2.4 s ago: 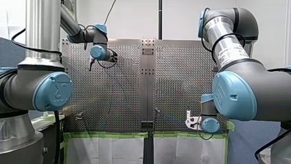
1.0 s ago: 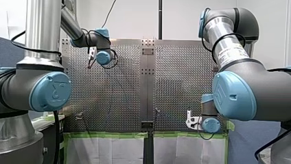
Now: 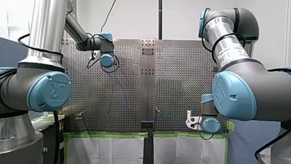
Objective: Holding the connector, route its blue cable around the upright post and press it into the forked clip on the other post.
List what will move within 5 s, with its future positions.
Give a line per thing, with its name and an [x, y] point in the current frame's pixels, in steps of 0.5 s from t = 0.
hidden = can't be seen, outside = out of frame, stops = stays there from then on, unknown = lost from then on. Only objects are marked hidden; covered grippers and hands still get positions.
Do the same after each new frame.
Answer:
robot's left gripper: [113, 59] [113, 56] [114, 61] [114, 68] [115, 78] [116, 81] [117, 87] [118, 86] [118, 86] [119, 88] [124, 93]

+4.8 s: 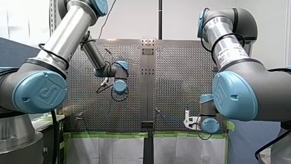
robot's left gripper: [121, 91] [127, 97] [126, 109] [130, 117] [138, 119] [145, 120] [151, 118] [150, 118] stops
robot's right gripper: [200, 121] [200, 121] [200, 121] [199, 121] [199, 121] [199, 120] [197, 120] [194, 119] [187, 118] [182, 118] [180, 118]

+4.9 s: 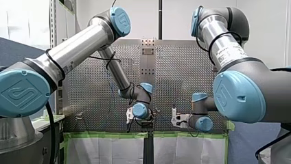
robot's right gripper: [180, 118] [180, 118] [179, 118] [180, 118] [183, 118] [185, 117] [186, 115] [188, 116] [188, 114] stops

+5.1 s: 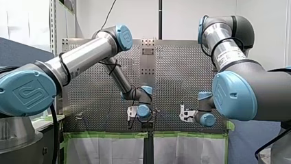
robot's left gripper: [147, 113] [148, 111] [148, 110] [148, 112] [150, 116] [153, 117] [152, 114] [153, 115] [151, 115] [152, 112] [154, 113]

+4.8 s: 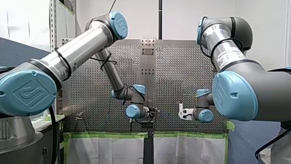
blue cable with connector: [125, 99] [125, 99] [125, 99] [124, 101] [123, 102] [122, 105] [122, 106] stops
robot's left gripper: [154, 113] [155, 113] [154, 114] [147, 115] [144, 108] [142, 100] [138, 94] [132, 90] [128, 86] [127, 82] [127, 89]

